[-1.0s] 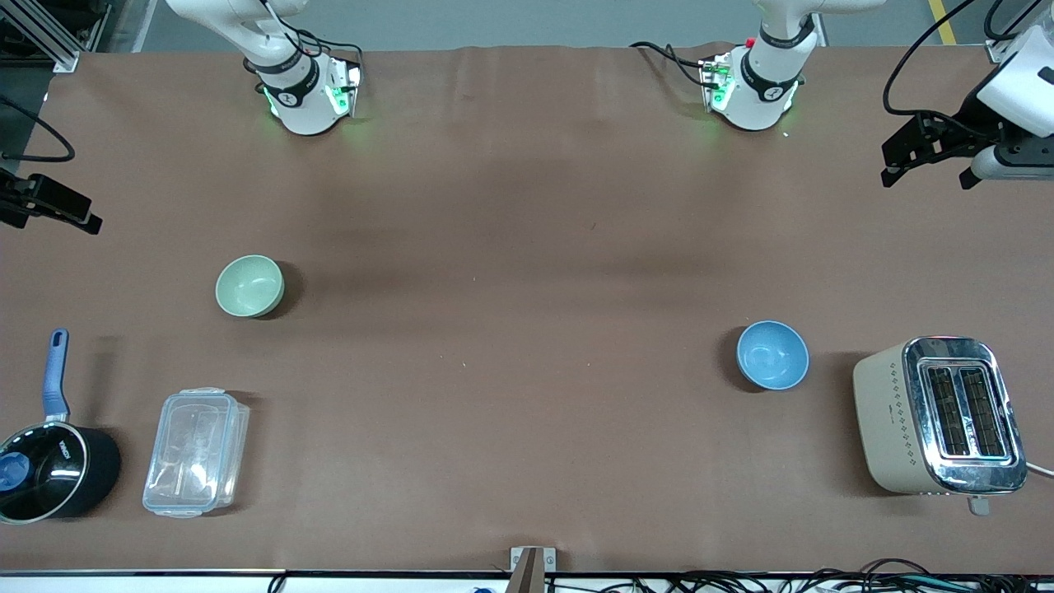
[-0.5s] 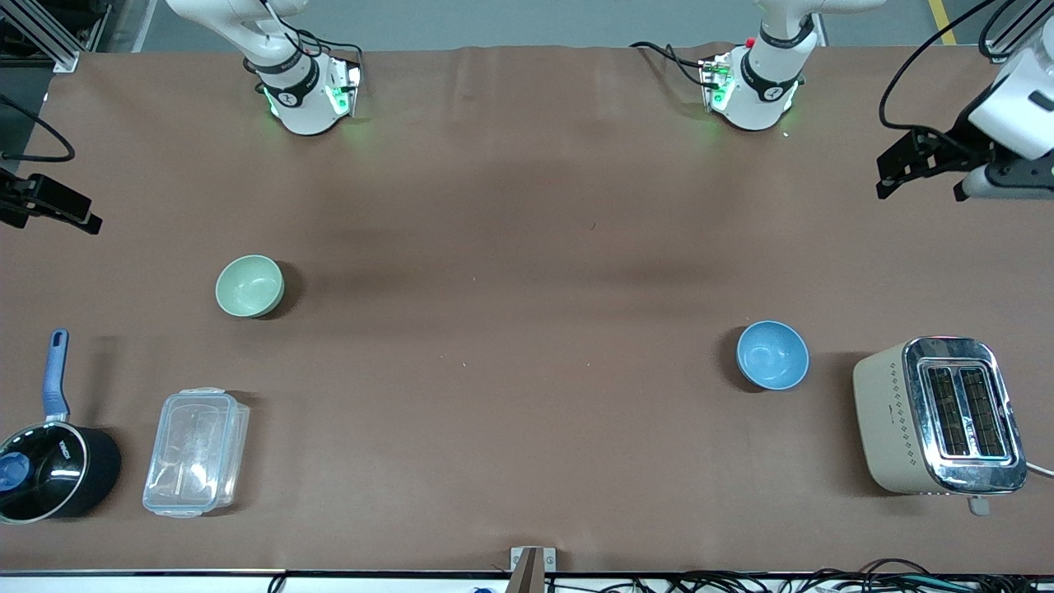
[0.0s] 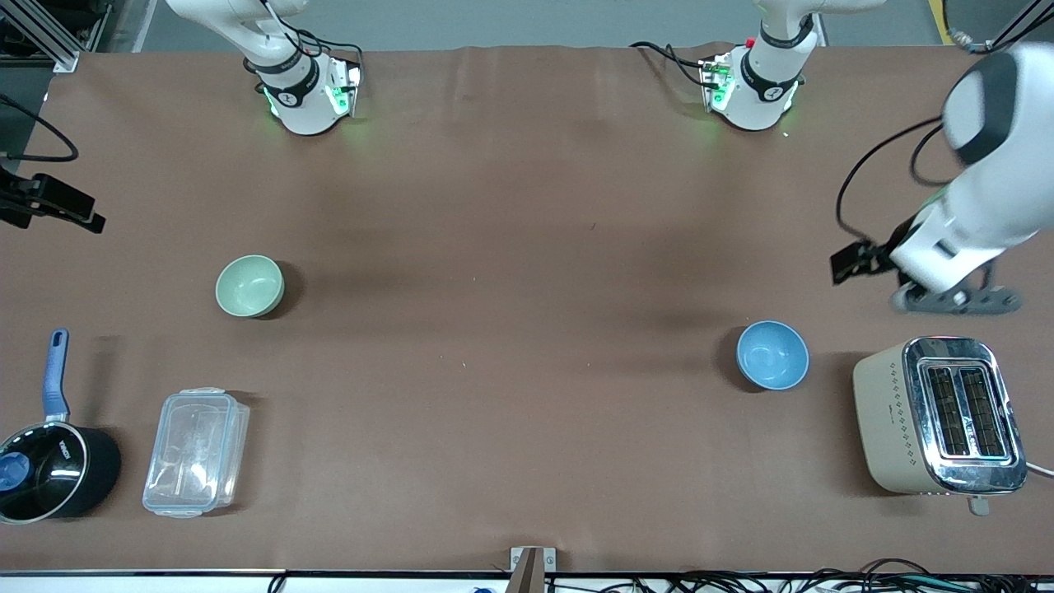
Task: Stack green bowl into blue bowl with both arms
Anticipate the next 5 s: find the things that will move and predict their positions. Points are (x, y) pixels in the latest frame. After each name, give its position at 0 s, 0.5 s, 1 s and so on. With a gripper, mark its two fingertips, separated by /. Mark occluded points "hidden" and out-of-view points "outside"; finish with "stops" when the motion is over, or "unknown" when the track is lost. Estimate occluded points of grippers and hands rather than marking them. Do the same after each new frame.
green bowl: (250, 287) (250, 287) (250, 287) (250, 287) (248, 286) (240, 283) (231, 278) (310, 274) (428, 284) (457, 287) (486, 290)
blue bowl: (772, 356) (772, 356) (772, 356) (772, 352) (708, 348) (592, 330) (495, 310) (484, 306) stops
robot's left gripper: (836, 280)/(896, 282) (802, 333)/(852, 333) (788, 350)/(828, 350) (800, 353)/(807, 353) (740, 352)/(742, 352) (604, 315)/(606, 315) (523, 303)/(525, 302) (506, 307)/(523, 302) (616, 355)/(665, 338) (803, 318)/(870, 304) (876, 239)/(951, 238)
robot's right gripper: (33, 223)/(100, 226) (122, 271)/(176, 269) (165, 282)/(211, 278) (193, 286)/(232, 284) (208, 290)/(228, 290) (217, 288)/(220, 288) (197, 283)/(199, 283) (276, 281)/(278, 281) (406, 289)/(409, 289) (457, 294)/(459, 294) (457, 295)/(459, 295)

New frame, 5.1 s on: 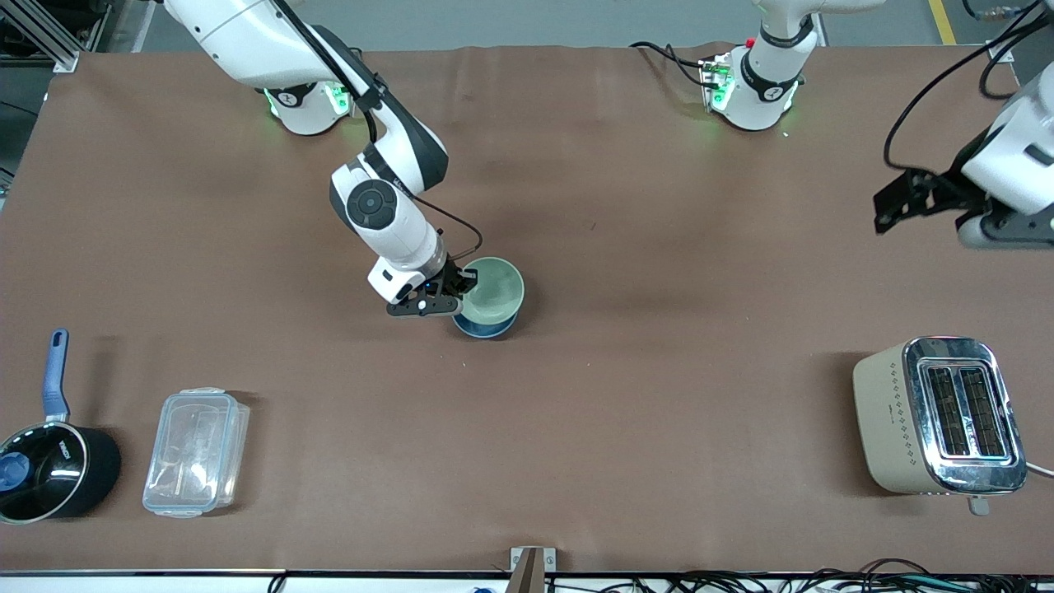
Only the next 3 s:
robot's left gripper: (879, 230)/(954, 231) (883, 197)/(955, 198) (881, 200)/(954, 202) (880, 203)/(951, 205) (865, 203)/(935, 207) (855, 203)/(924, 208) (851, 202)/(921, 208)
robot's right gripper: (457, 296)/(459, 296) (455, 300)/(457, 300) (448, 305)/(450, 305) (439, 305)/(461, 304) (404, 297)/(452, 297) (199, 279)/(255, 288) (59, 225)/(126, 234)

